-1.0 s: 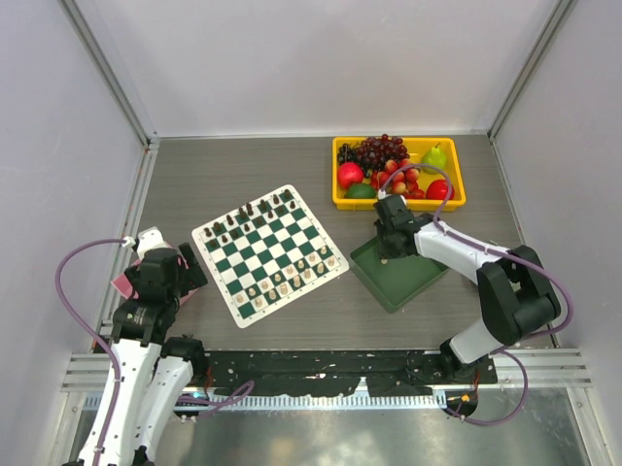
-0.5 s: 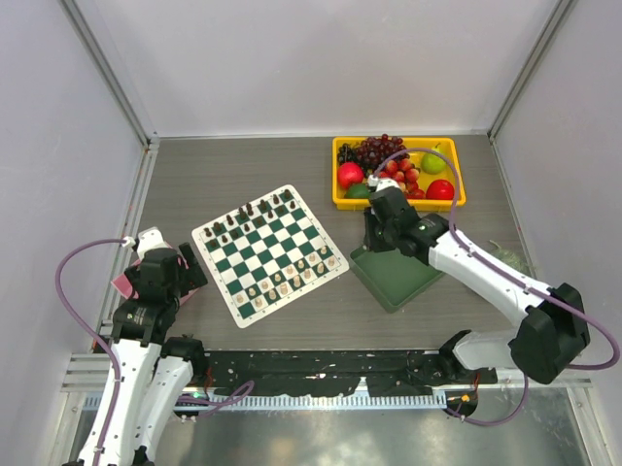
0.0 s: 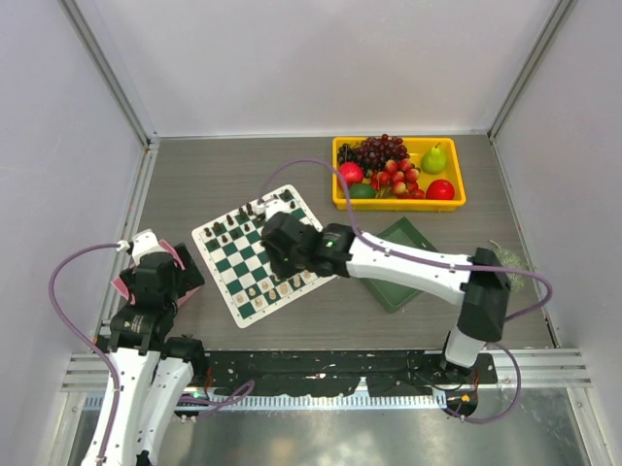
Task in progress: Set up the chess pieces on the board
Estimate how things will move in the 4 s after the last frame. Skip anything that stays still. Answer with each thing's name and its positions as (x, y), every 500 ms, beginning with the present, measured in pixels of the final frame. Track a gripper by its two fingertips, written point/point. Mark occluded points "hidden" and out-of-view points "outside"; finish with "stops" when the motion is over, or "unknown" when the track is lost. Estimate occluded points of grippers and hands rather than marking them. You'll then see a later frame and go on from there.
robot's left gripper: (156, 285)/(191, 268) (150, 286)/(185, 268) (149, 287)/(183, 267) (148, 287)/(182, 267) (148, 287)/(182, 267) (148, 287)/(182, 267) (147, 287)/(181, 267) (149, 287)/(183, 267) (153, 275)/(188, 257)
robot's right gripper: (274, 268)/(279, 266) (244, 295)/(248, 292) (244, 303)/(248, 300) (244, 307)/(247, 304) (242, 307)/(246, 304) (240, 310)/(247, 303) (238, 309)/(250, 298) (287, 257)/(316, 244) (390, 240)/(425, 241)

